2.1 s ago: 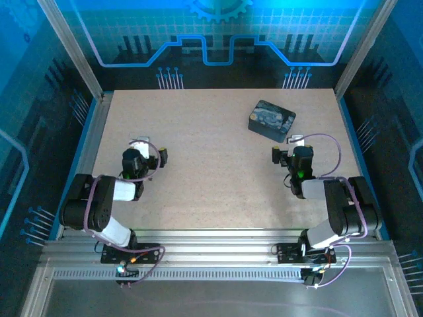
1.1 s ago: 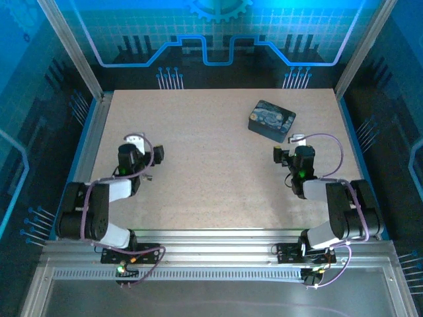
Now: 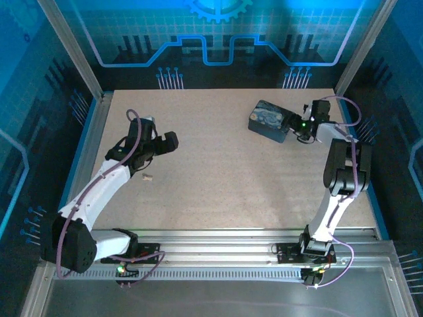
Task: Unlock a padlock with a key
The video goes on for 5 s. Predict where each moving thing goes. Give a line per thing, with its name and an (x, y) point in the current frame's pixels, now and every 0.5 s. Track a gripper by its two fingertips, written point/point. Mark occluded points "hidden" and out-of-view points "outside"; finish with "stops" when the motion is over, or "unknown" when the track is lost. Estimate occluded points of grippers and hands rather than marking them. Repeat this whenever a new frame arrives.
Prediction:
blue painted tin box: (272, 121) (251, 125) (244, 126) (239, 128) (212, 141) (203, 141) stops
small silver keys on a ring: (147, 177) (147, 177) (147, 177) (147, 177) (147, 177) (147, 177) (147, 177) (147, 177) (169, 170) (197, 161) (224, 153)
robot's left gripper: (142, 142)/(165, 136) (141, 143)/(165, 137) (139, 143)/(163, 137) (138, 141)/(163, 135) (139, 144)/(163, 137) (139, 159)/(161, 151) (128, 169)/(139, 163) (133, 175)/(139, 172) (148, 170)/(148, 170) (199, 148)/(199, 148) (216, 149)/(216, 149)
robot's right gripper: (286, 122)/(295, 129) (244, 137)/(255, 142) (257, 126)/(271, 130) (257, 122)/(266, 124) (216, 153)/(227, 152) (197, 153)/(209, 154) (204, 154)/(215, 152) (208, 160)/(218, 159) (212, 163)/(222, 162) (230, 163)/(236, 164) (234, 154)/(239, 154)

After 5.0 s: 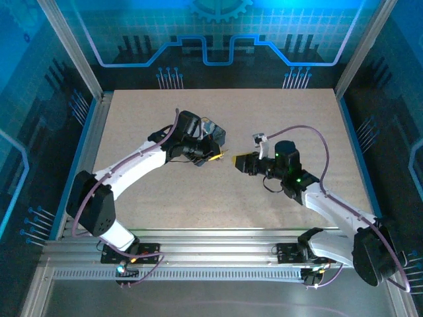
small silver keys on a ring: (224, 153) (225, 154) (225, 154) (226, 155) (227, 154) (228, 156) (230, 156) (227, 157) (223, 157) (222, 158) (229, 160)
robot's left gripper: (216, 149)/(216, 149) (219, 150)/(219, 150) (220, 151)/(220, 151) (221, 152)/(221, 152) (218, 152)/(222, 150) (203, 153)/(211, 148) (214, 156)/(219, 151) (216, 157)/(220, 153) (215, 157)/(217, 155) (213, 157)/(213, 157) (200, 153)/(200, 153)
robot's right gripper: (234, 155)/(239, 154) (230, 159)/(235, 157) (224, 157)/(229, 153) (224, 160)/(227, 158) (225, 159)/(225, 159) (230, 151)/(230, 151) (232, 152)/(232, 152) (227, 154)/(227, 154) (222, 154)/(222, 154) (221, 156)/(221, 156) (230, 155)/(232, 162)

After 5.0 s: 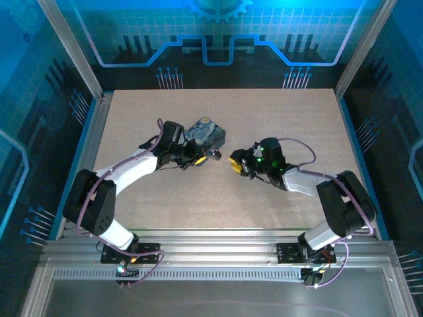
small silver keys on a ring: (229, 160) (215, 176) (215, 176) (215, 176) hidden hidden hidden hidden (221, 182) stops
robot's left gripper: (200, 153)/(200, 153) (206, 154)/(206, 154) (200, 168)/(210, 169) (203, 168)/(213, 169) (206, 172)/(212, 173) (208, 171)/(209, 171) (206, 164)/(206, 164) (207, 167)/(207, 167) (211, 173)/(219, 174) (198, 165)/(208, 165) (186, 168)/(196, 168)
robot's right gripper: (231, 155)/(233, 161) (236, 155)/(240, 156) (240, 163)/(245, 164) (238, 165)/(243, 166) (238, 166)/(242, 167) (239, 168)/(244, 169) (240, 168)/(244, 169) (238, 170)/(243, 171) (240, 171)/(244, 173) (230, 175)/(236, 176) (220, 176)/(229, 176)

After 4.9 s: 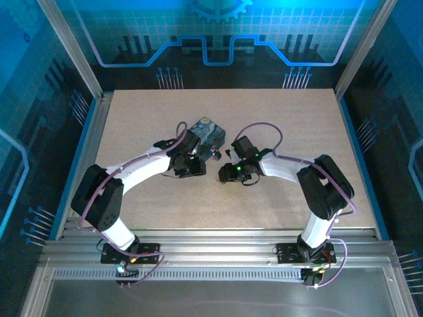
small silver keys on a ring: (221, 182) hidden (219, 180) (221, 181) (221, 181) (220, 180) (220, 180) (220, 181) (219, 180) (219, 175) (222, 169)
robot's left gripper: (186, 168)/(197, 168) (180, 167)/(191, 165) (183, 172)/(193, 171) (198, 178)/(207, 176) (207, 174)/(213, 172) (209, 173)/(213, 171) (211, 172)/(212, 171) (210, 172)/(212, 171) (211, 171)/(211, 171) (211, 165)/(211, 165) (215, 155)/(215, 155)
robot's right gripper: (222, 176)/(230, 176) (222, 179)/(229, 179) (224, 176)/(224, 176) (226, 178)/(226, 178) (226, 180)/(226, 180) (223, 177)/(223, 177) (223, 177)/(223, 177) (224, 177)/(224, 177) (223, 176)/(225, 177) (227, 168)/(232, 169) (226, 162)/(231, 162)

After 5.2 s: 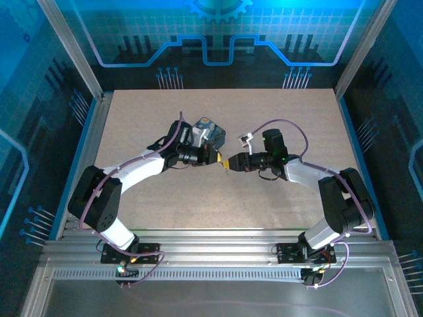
robot's left gripper: (217, 154)/(217, 154) (218, 147)/(218, 147) (218, 149)/(218, 149) (219, 149)/(219, 149) (218, 148)/(218, 148) (217, 148)/(217, 148) (209, 147)/(216, 145) (214, 154)/(220, 153) (217, 154)/(219, 154) (218, 154)/(218, 154) (219, 149)/(220, 149)

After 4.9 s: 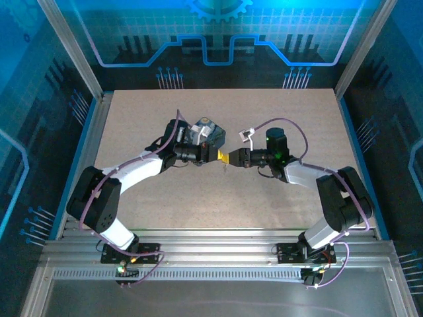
blue painted tin box: (201, 141) (201, 141) (201, 141) (201, 140) (201, 138) (200, 135) (200, 132) (200, 131) (200, 131) (202, 135) (204, 139)
small dark padlock: hidden (217, 155) (217, 155) (217, 155) hidden hidden hidden hidden hidden (207, 153) (208, 155)
small silver keys on a ring: (224, 163) (222, 162) (223, 162) (227, 164) (235, 167) (237, 167) (237, 167) (236, 168) (235, 169) (235, 170) (233, 173)
robot's left gripper: (220, 151)/(220, 151) (219, 148)/(219, 148) (219, 148)/(219, 148) (201, 147)/(210, 144) (199, 156)/(211, 153) (182, 143)/(197, 138) (189, 148)/(204, 145) (192, 146)/(202, 144) (196, 145)/(201, 144) (200, 147)/(205, 146) (208, 150)/(212, 147)
robot's right gripper: (223, 156)/(226, 156) (222, 156)/(223, 156) (222, 157)/(222, 157) (226, 160)/(226, 160) (238, 163)/(238, 163) (238, 164)/(238, 164) (239, 164)/(239, 164) (238, 166)/(238, 166) (237, 166)/(237, 166) (237, 167)/(237, 167) (231, 169)/(231, 169)

